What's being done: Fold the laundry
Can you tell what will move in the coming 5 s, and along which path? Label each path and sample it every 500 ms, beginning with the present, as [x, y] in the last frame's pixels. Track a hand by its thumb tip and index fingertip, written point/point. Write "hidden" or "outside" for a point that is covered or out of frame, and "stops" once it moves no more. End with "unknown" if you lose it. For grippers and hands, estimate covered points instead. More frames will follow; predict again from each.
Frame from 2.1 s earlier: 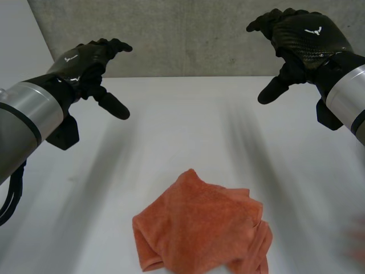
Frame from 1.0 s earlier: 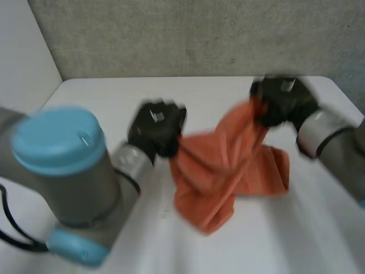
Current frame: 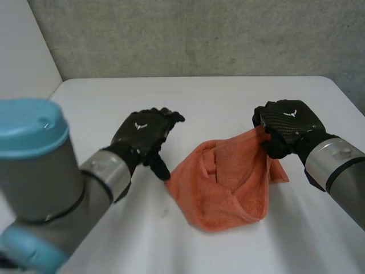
orange towel: [226, 180] [226, 183] [216, 158] [205, 150] [193, 167] [180, 184] [177, 187] [177, 187] [178, 186] [171, 127] [182, 120]
left robot hand: [167, 178]/[183, 119] [189, 184]/[206, 166] [177, 185]/[188, 167] [169, 186]/[178, 167] [165, 186]/[180, 164] [162, 186]/[182, 160] [162, 185]/[181, 164] [163, 183]/[180, 170] [144, 168]/[157, 153] [120, 74]/[128, 56] [103, 131]/[109, 114]
right robot hand: [265, 146]/[256, 126] [265, 154]/[257, 135] [273, 108]/[270, 88] [276, 92]/[276, 72] [273, 120]/[271, 104] [270, 149]/[266, 135] [269, 156]/[264, 143] [268, 159]/[263, 146] [283, 161]/[277, 149] [285, 73]/[283, 56] [293, 111]/[292, 98]

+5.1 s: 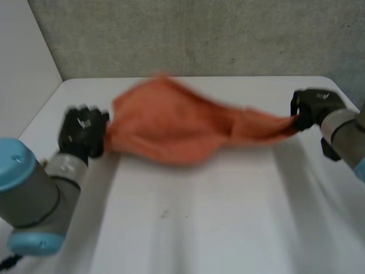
orange towel: [185, 122] [184, 157] [182, 158] [187, 150] [196, 172] [194, 167] [185, 127] [191, 138] [147, 116] [167, 124] [184, 122]
left robot hand: [100, 151]/[106, 134] [103, 183]/[112, 157] [94, 189]/[105, 160] [81, 169]/[88, 151] [80, 164]/[84, 152] [84, 156]/[87, 144] [83, 125]/[86, 113] [79, 99]/[80, 87] [86, 27]/[88, 10] [76, 59]/[78, 42] [75, 73]/[78, 57]
right robot hand: [295, 126]/[294, 114] [294, 151]/[290, 140] [292, 157]/[289, 146] [302, 143]/[299, 132] [322, 162]/[313, 147] [318, 166]/[310, 149] [299, 139]/[299, 125] [301, 158]/[297, 118] [270, 192]/[252, 137] [308, 132]/[299, 103] [326, 86]/[323, 71]

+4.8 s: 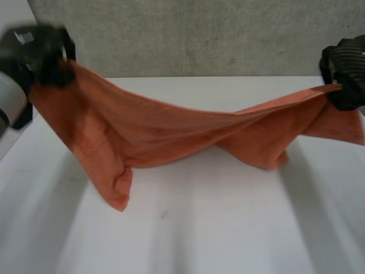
orange towel: [180, 128] [191, 114] [201, 69] [193, 116] [192, 132] [196, 148] [193, 99] [189, 17] [188, 138] [198, 166] [199, 153]
left robot hand: [71, 78]/[72, 62] [81, 66]/[86, 49] [77, 82]/[81, 66] [79, 128]/[82, 116] [78, 140]/[81, 129] [62, 140]/[67, 129] [55, 69]/[61, 53] [46, 38]/[48, 19] [80, 164]/[85, 149] [64, 184]/[74, 170] [95, 149]/[107, 119]
right robot hand: [330, 96]/[328, 83] [320, 70]/[315, 54] [300, 87]/[292, 65] [290, 155]/[289, 139] [296, 153]/[296, 140] [332, 160]/[323, 148] [337, 64]/[331, 49] [321, 47]/[317, 27] [297, 166]/[289, 153] [334, 186]/[321, 172] [310, 145]/[299, 117]

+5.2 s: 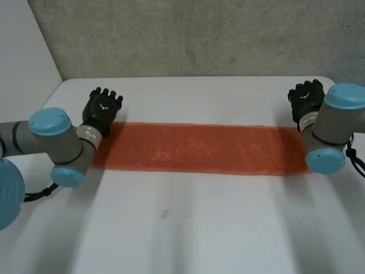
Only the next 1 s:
left robot hand: [107, 135]/[120, 99] [107, 137]/[117, 90] [107, 144]/[114, 93]
right robot hand: [300, 129]/[290, 95] [307, 154]/[299, 119] [312, 171]/[305, 150]

